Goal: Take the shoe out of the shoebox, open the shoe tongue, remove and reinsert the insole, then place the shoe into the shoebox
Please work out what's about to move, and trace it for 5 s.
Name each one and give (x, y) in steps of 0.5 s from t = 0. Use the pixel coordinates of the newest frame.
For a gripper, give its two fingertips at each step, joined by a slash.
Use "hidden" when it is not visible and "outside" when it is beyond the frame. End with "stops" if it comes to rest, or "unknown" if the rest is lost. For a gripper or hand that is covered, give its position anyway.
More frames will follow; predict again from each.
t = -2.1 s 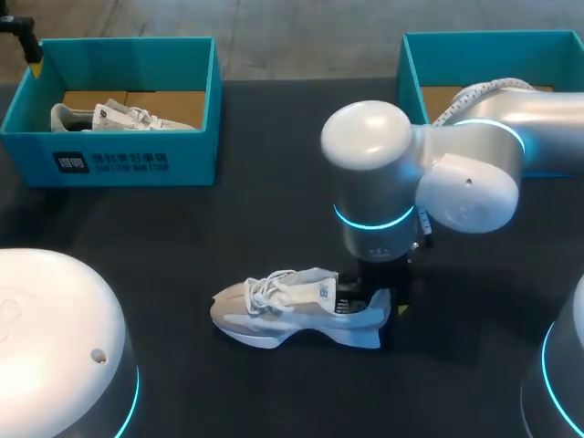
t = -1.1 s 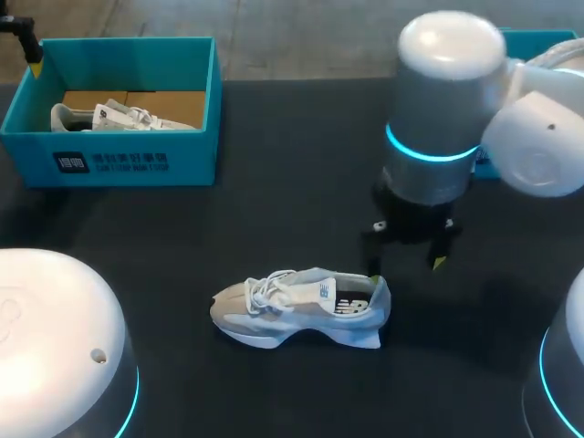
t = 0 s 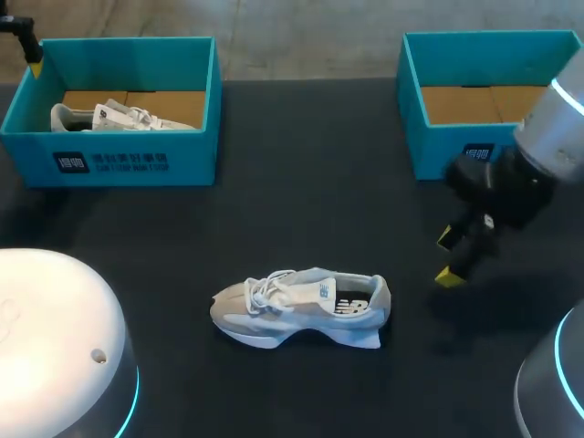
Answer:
robot's right gripper: (442, 284)/(444, 250) (440, 293)/(438, 255) (429, 314)/(428, 272) (421, 320)/(419, 278) (444, 328)/(446, 286) (428, 340)/(431, 297) (404, 339)/(410, 297) (386, 333)/(392, 289) (376, 333)/(381, 289) (368, 334)/(371, 290) (358, 336)/(361, 292)

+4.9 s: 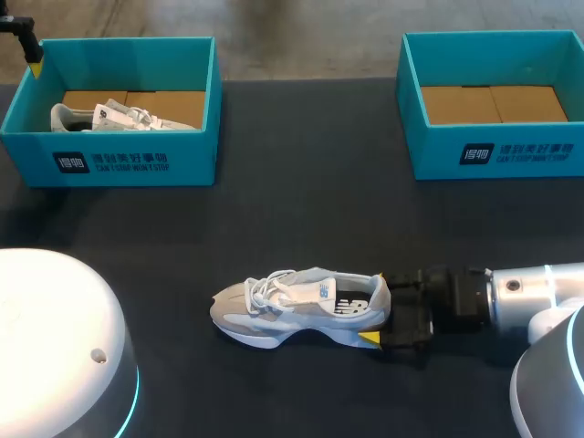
robot's left gripper: (34, 74)/outside (34, 74)/outside (34, 74)/outside (34, 74)/outside (57, 84)/(4, 93) (100, 99)/(51, 118) (113, 106)/(74, 130) (130, 130)/(99, 157) (165, 165)/(165, 198) (165, 184)/(181, 211) (193, 236)/(236, 253)
robot's right gripper: (360, 335)/(363, 291) (354, 336)/(357, 292) (351, 332)/(353, 295) stops

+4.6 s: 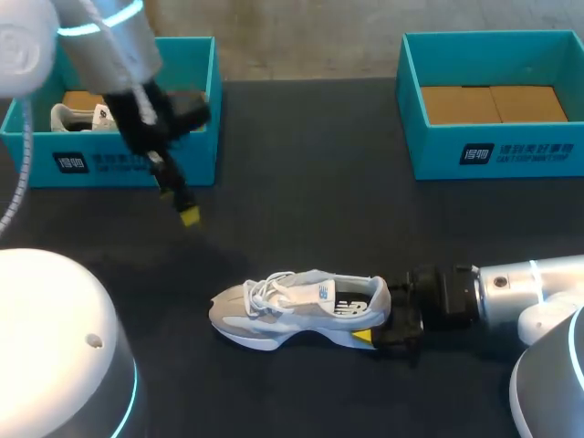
robot's left gripper: (173, 196)/(195, 222) (192, 237)/(239, 251) (214, 251)/(268, 254) (253, 272)/(310, 273) (291, 279)/(345, 285) (297, 284)/(344, 294) (294, 293)/(328, 304) (290, 292)/(311, 297) (277, 290)/(289, 291) (256, 286)/(258, 287) (214, 299)/(216, 299)

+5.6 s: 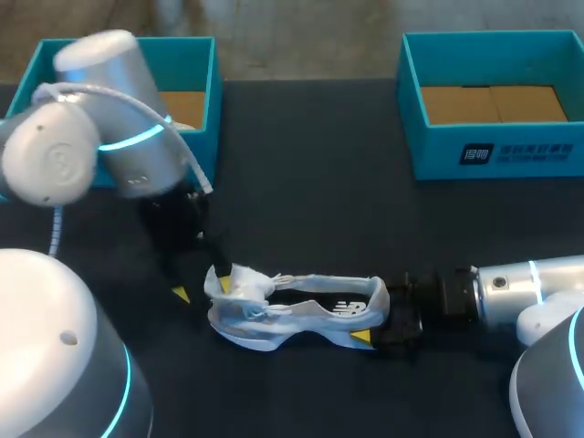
robot's left gripper: (194, 297)/(224, 290) (192, 266)/(236, 258) (221, 250)/(234, 256) (249, 258)/(249, 258) (285, 259)/(285, 260) (316, 275)/(316, 275) (320, 301)/(320, 301) (318, 298)/(318, 298) (320, 300)/(320, 300) (312, 314)/(312, 314) (312, 327)/(312, 327)

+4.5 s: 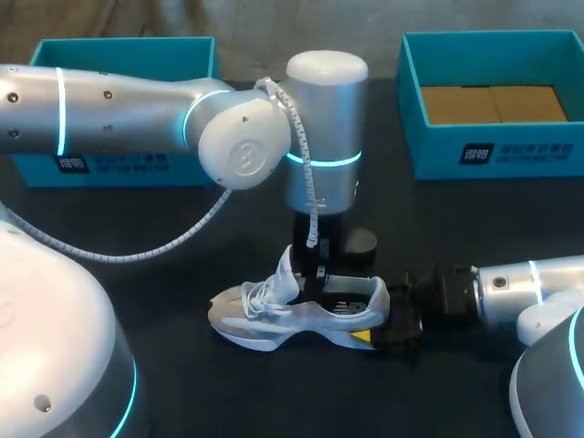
black and blue insole: (302, 312) (302, 312) (302, 312) (302, 312) (302, 312) (302, 311) (303, 306) stops
robot's left gripper: (312, 314)/(312, 314) (312, 327)/(312, 327) (314, 325)/(313, 330) (316, 317)/(314, 334) (314, 303)/(312, 320) (312, 300)/(312, 303) (313, 303)/(313, 305) (305, 298)/(305, 299) (305, 297)/(304, 299) (316, 285)/(309, 300) (319, 282)/(314, 299)

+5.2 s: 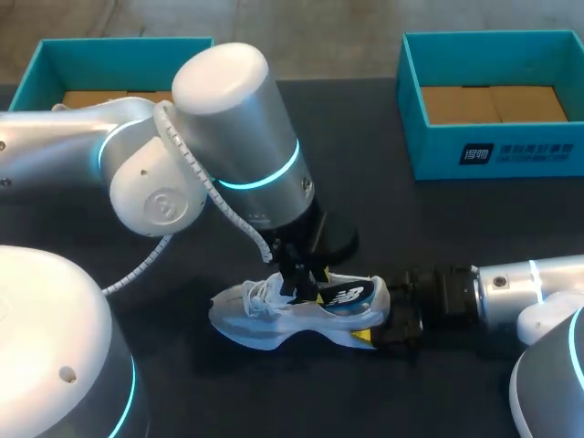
black and blue insole: (304, 303) (304, 303) (305, 304) (305, 304) (306, 304) (306, 302) (308, 299) (308, 300) (308, 303) (308, 301) (319, 291)
robot's left gripper: (323, 283)/(318, 300) (338, 293)/(336, 310) (343, 294)/(342, 311) (345, 297)/(345, 313) (350, 294)/(350, 302) (353, 295)/(353, 297) (353, 282)/(353, 284) (354, 280)/(355, 301) (350, 287)/(352, 308) (354, 294)/(355, 299) (362, 273)/(363, 275)

